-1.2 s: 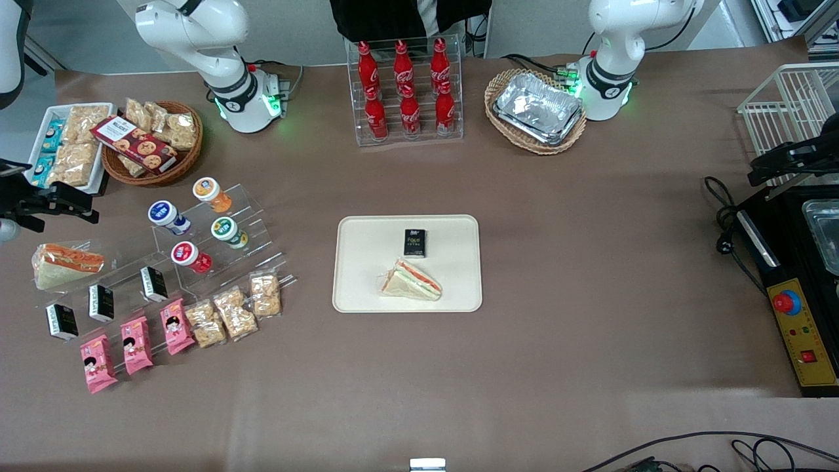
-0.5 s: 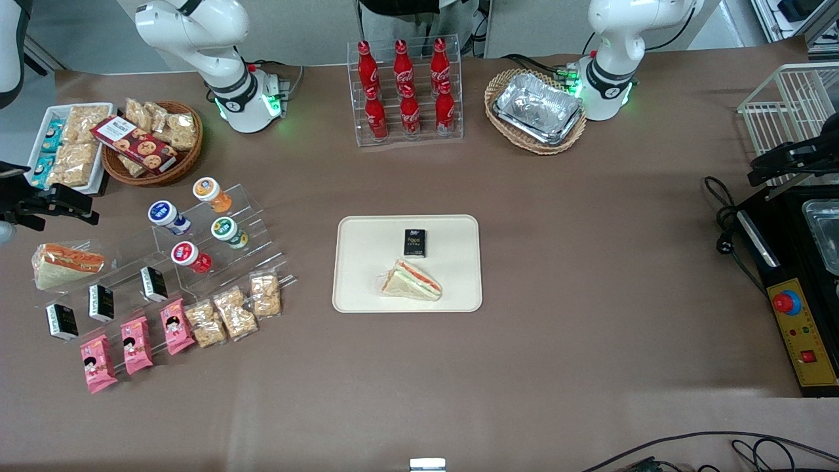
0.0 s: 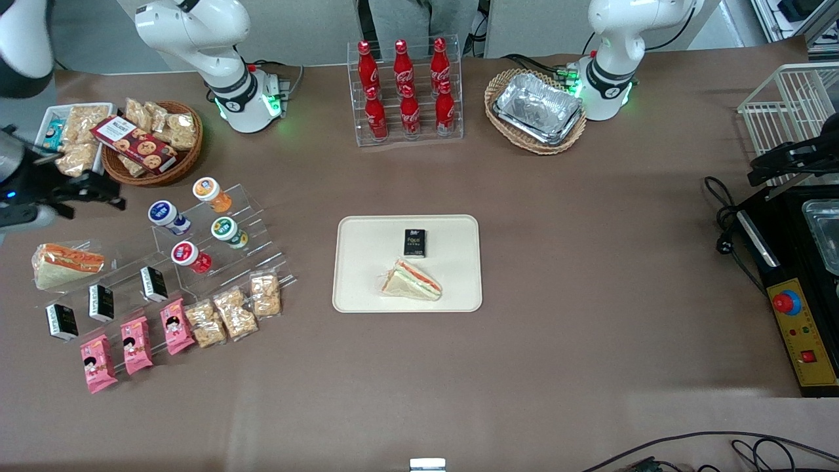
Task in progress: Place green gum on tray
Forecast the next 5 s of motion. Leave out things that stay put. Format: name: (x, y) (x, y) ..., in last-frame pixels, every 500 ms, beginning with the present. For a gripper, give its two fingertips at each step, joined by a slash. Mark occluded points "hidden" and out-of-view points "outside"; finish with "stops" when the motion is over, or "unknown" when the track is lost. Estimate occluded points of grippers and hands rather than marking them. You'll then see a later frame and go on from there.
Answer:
green gum bottle: (229, 232) (229, 232) (229, 232) (229, 232) (229, 232) (229, 232) (231, 233) (233, 233) (243, 223) (269, 195) (300, 180)
gripper: (74, 215)/(122, 207) (139, 174)/(182, 168) (150, 178)/(193, 173) (179, 209)/(218, 204) (198, 229)/(234, 225) (212, 230)/(247, 226) (216, 233)/(250, 229) (224, 234)/(245, 232) (218, 230)/(240, 227) (203, 188)/(230, 184) (288, 171)/(314, 170)

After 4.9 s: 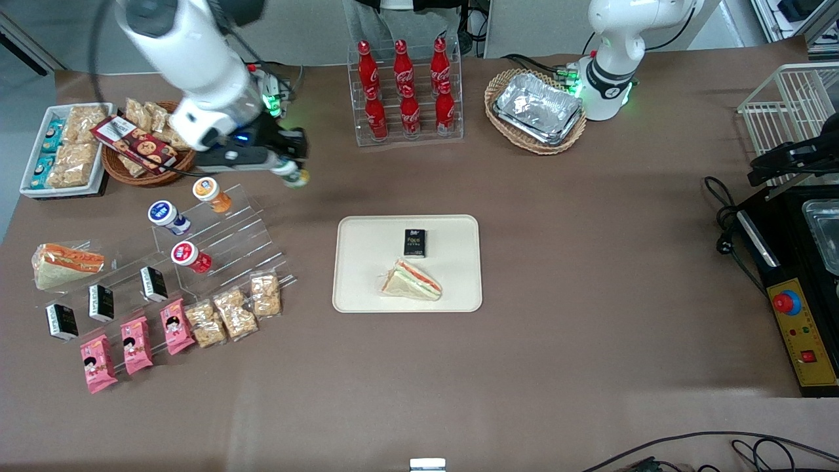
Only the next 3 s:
green gum bottle: (290, 172) (346, 218) (352, 230) (358, 241) stops
gripper: (273, 167)/(299, 165) (335, 215)/(358, 216) (345, 238)/(366, 239) (350, 242)/(370, 243) (346, 239)/(375, 242) (328, 236)/(363, 241) (241, 220)/(283, 222)

